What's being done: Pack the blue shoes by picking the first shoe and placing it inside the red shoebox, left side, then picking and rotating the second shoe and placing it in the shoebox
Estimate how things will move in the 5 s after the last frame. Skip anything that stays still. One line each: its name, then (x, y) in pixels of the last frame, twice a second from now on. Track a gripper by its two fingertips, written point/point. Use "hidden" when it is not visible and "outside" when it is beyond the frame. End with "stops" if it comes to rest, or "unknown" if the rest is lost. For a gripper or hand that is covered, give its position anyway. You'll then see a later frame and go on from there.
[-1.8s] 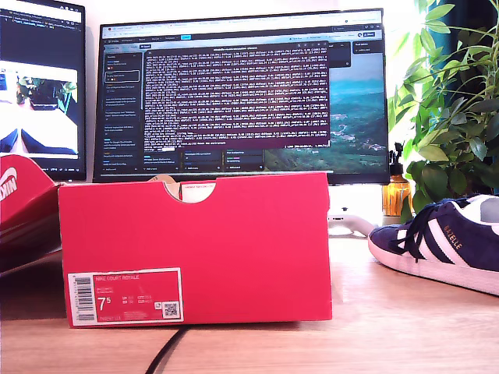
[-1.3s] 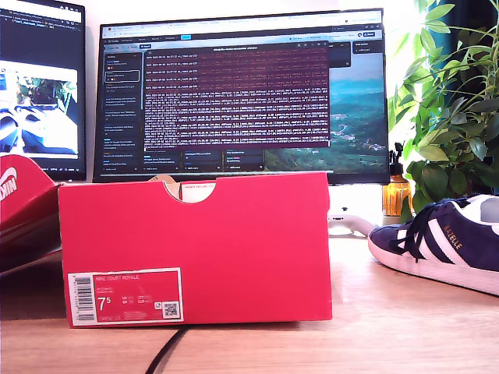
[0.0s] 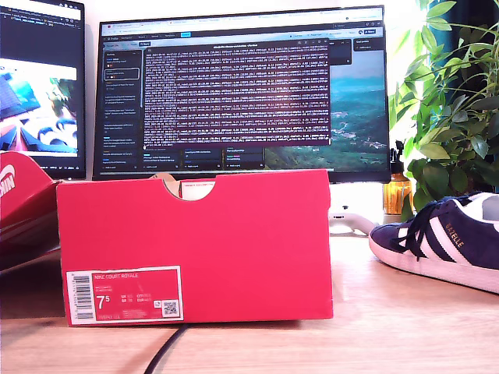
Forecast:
blue sneaker with white stripes: (446, 245) (446, 245) (446, 245) (446, 245) (447, 245) (448, 229) (414, 203) (328, 181) (242, 159) (205, 170) (200, 203)
right gripper: outside outside outside (491, 207)/(480, 196) (492, 240)/(482, 226) (457, 248)/(456, 235) (384, 210)/(396, 205) (292, 178)/(314, 183) (201, 147)/(232, 161) (158, 143)/(193, 162) (146, 158)/(183, 178)

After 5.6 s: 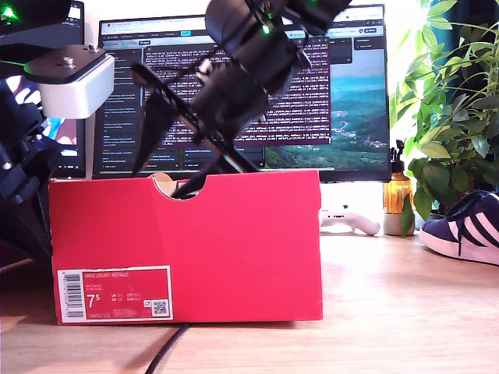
blue sneaker with white stripes: (195, 243) (195, 243) (196, 243) (198, 243) (201, 243) (202, 243) (204, 243) (206, 243) stops
blue sneaker with white stripes: (467, 229) (467, 229) (467, 229) (467, 229) (467, 229) (467, 229) (467, 229) (467, 229) (452, 194) (412, 103) (378, 37)
red shoebox: (186, 248) (186, 248) (187, 248) (189, 249) (193, 249) (194, 249) (197, 249) (199, 249) stops
left gripper: (49, 266)/(54, 262) (49, 266)/(54, 262) (50, 266)/(55, 262) (54, 267)/(58, 263) (58, 268)/(62, 264) (58, 268)/(62, 264) (60, 268)/(64, 265) (62, 269)/(66, 265) stops
right gripper: (133, 176)/(171, 197) (172, 133)/(210, 157) (272, 131)/(311, 144) (388, 166)/(426, 162) outside outside outside outside outside outside (449, 41)/(440, 33)

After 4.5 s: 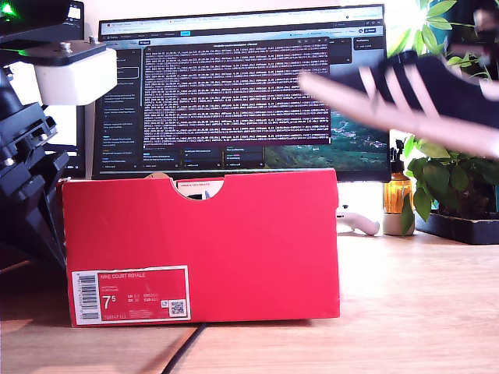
blue sneaker with white stripes: (412, 103) (378, 37) (315, 19) (259, 43) (244, 93) (253, 141) (258, 183) (263, 212) hidden hidden hidden
right gripper: outside (449, 41)/(440, 33) outside (273, 78)/(269, 69) (267, 104)/(264, 94) (264, 147)/(261, 137) (266, 182)/(264, 173) (269, 204)/(267, 194) (264, 215)/(262, 205) (258, 193)/(256, 183) (264, 152)/(263, 144)

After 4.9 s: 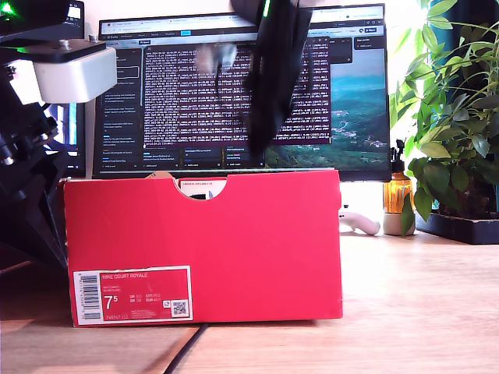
left gripper: (66, 270)/(69, 266) (56, 253)/(61, 249) (44, 223)/(50, 219) (49, 148)/(54, 144) (55, 63)/(60, 59) (25, 73)/(31, 67) outside outside outside outside outside
right gripper: (257, 161)/(254, 151) (295, 119)/(296, 114) (325, 86)/(329, 85) (339, 79)/(343, 78) (430, 58)/(435, 57) outside outside outside outside outside outside

